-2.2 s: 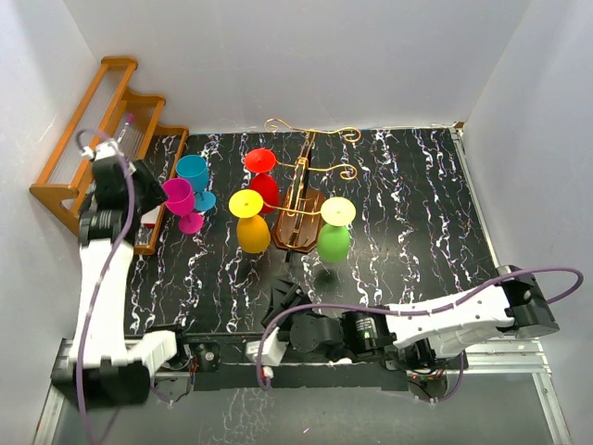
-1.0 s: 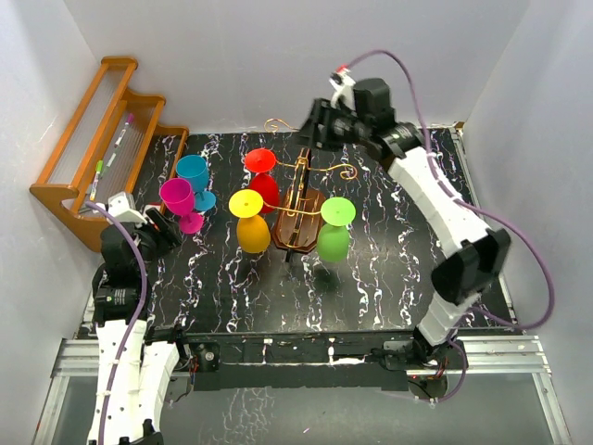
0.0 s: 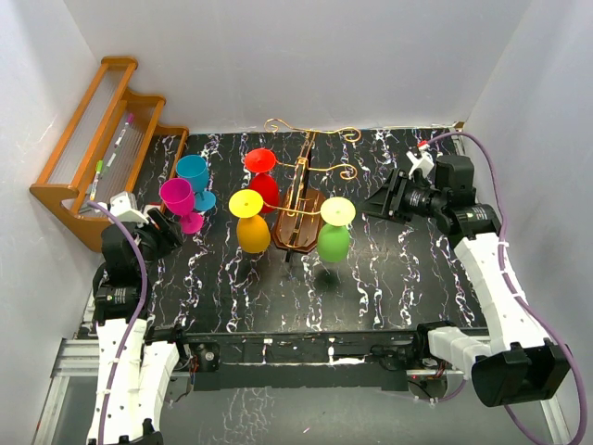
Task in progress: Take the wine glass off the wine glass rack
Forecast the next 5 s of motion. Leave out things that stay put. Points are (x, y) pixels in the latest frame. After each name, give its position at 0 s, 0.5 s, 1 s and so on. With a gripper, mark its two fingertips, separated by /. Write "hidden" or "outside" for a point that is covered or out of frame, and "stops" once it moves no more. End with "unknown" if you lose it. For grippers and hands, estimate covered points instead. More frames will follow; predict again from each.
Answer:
green wine glass: (335, 232) (335, 232) (335, 232) (335, 232) (344, 225) (351, 221) (341, 213) (318, 230) (320, 247) (277, 221) (242, 210)
robot's left gripper: (162, 231)/(178, 224) (163, 231)/(178, 224) (163, 231)/(179, 225) (164, 232)/(179, 225) (165, 232)/(180, 226) (165, 232)/(180, 226) (165, 232)/(180, 226) (165, 233)/(180, 226) (165, 233)/(180, 226) (166, 232)/(181, 225) (160, 190)/(177, 182)
robot's right gripper: (358, 207)/(366, 210) (355, 204)/(362, 207) (351, 204)/(357, 206) (336, 210)/(343, 212) (348, 202)/(350, 203) (349, 201)/(350, 201) (338, 196)/(339, 196) (317, 215)/(317, 215) (326, 233)/(326, 233) (315, 163)/(315, 162) (244, 274)/(244, 273)

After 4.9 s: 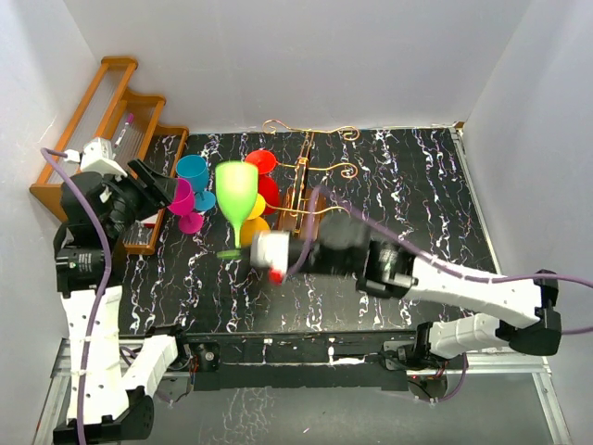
green wine glass: (236, 198) (266, 258) (259, 273) (246, 276) (224, 258) (201, 245) (178, 244) (165, 230) stops
robot's left gripper: (158, 190)/(174, 182) (194, 225)/(208, 218) (217, 261)/(228, 256) (223, 272)/(229, 270) (198, 239)/(198, 239) (179, 208)/(179, 208) (160, 240)/(160, 240) (145, 229)/(145, 228) (133, 228)/(151, 217) (134, 236)/(152, 224) (143, 238)/(161, 227)
robot's right gripper: (236, 249)/(236, 248) (279, 300)/(279, 299) (278, 306)/(278, 305) (268, 306)/(268, 306) (277, 309)/(268, 304) (287, 306)/(278, 299) (288, 304)/(280, 296) (289, 303)/(282, 294) (283, 301)/(276, 290) (226, 232)/(235, 207) (237, 98)/(250, 91)

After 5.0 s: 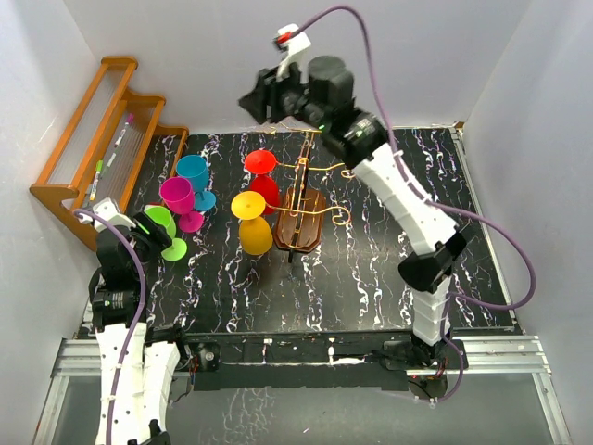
red wine glass: (263, 183) (260, 182) (256, 182) (256, 180) (261, 177) (266, 173) (271, 166) (270, 163) (274, 161) (268, 168) (246, 174)
robot's left gripper: (144, 237)/(161, 227) (151, 236)/(168, 227) (154, 235)/(170, 226) stops
robot's right gripper: (242, 99)/(253, 93) (267, 141)/(278, 141) (264, 156)/(275, 155) (258, 160)/(269, 159) (258, 157)/(269, 156) (250, 153)/(261, 152) (252, 159)/(253, 159) (252, 153)/(252, 153) (262, 145)/(262, 145) (259, 157)/(259, 157) (241, 158)/(241, 158)

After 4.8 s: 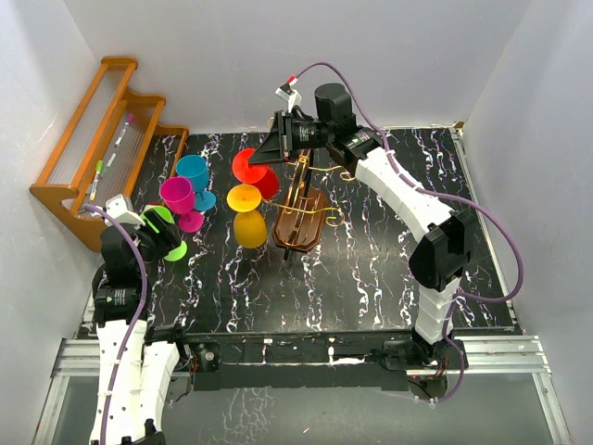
red wine glass: (257, 174) (225, 172) (223, 209) (240, 266) (253, 276) (257, 279) (250, 285) (239, 290) (222, 280) (206, 252) (198, 243)
robot's left gripper: (157, 234)/(174, 226) (157, 235)/(174, 226) (155, 237)/(173, 227) (157, 228)/(174, 216) (209, 255)/(222, 247) (215, 282)/(227, 274) (210, 280)/(223, 272) (211, 283)/(224, 276) (204, 283)/(204, 283) (185, 237)/(185, 237) (178, 240)/(178, 240)
robot's right gripper: (249, 160)/(250, 160) (226, 161)/(226, 161) (187, 245)/(187, 244) (248, 311)/(247, 310) (281, 312)/(281, 311) (266, 306)/(265, 306) (262, 310)/(261, 310) (252, 314)/(252, 314) (252, 312)/(249, 310) (283, 305)/(278, 299) (289, 300)/(286, 293)

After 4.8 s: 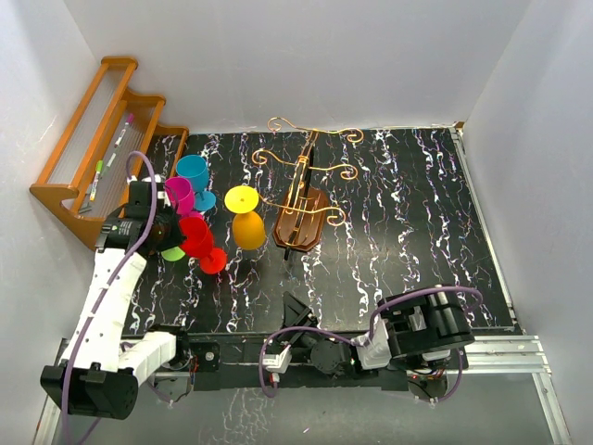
red wine glass: (200, 243) (195, 244) (189, 250) stops
robot's left gripper: (181, 239)/(181, 239) (176, 239)/(176, 239) (168, 246)/(174, 244) (164, 236)/(174, 233) (164, 226)/(177, 221) (171, 224)/(183, 221) stops
robot's right gripper: (288, 301)/(285, 294) (290, 300)/(288, 293) (291, 300)/(289, 292) (284, 296)/(283, 287) (195, 223)/(208, 203) (243, 197)/(254, 194) (243, 198)/(255, 196) (246, 191)/(259, 189) (243, 195)/(254, 193) (242, 195)/(252, 194) (240, 195)/(248, 193)

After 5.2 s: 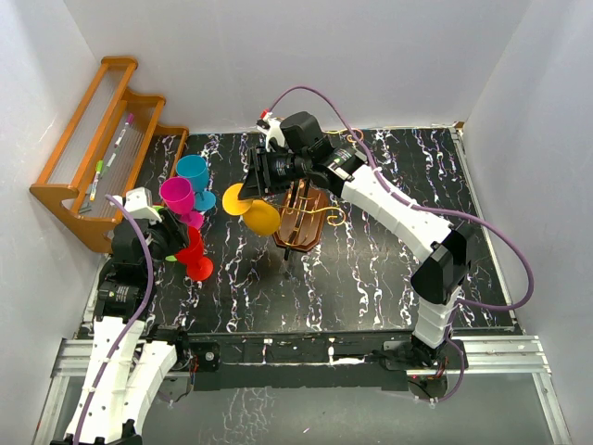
yellow-orange wine glass: (253, 210) (256, 204) (259, 198) (261, 199) (260, 228) (261, 254) (264, 278) (262, 285) (251, 281) (242, 273) (219, 223)
robot's left gripper: (173, 228)/(185, 224) (173, 228)/(185, 225) (173, 228)/(185, 225) (174, 228)/(186, 225) (175, 228)/(187, 225) (184, 218)/(198, 212) (207, 240)/(220, 234) (220, 257)/(231, 251) (225, 271)/(235, 266) (222, 267)/(222, 267) (191, 212)/(191, 212)
robot's right gripper: (239, 196)/(247, 195) (240, 196)/(241, 196) (240, 186)/(240, 186) (254, 183)/(254, 183) (256, 209)/(257, 209) (245, 314)/(245, 313) (282, 330)/(282, 329) (285, 311)/(284, 310) (270, 306)/(269, 306) (270, 300)/(267, 299) (293, 300)/(288, 293)

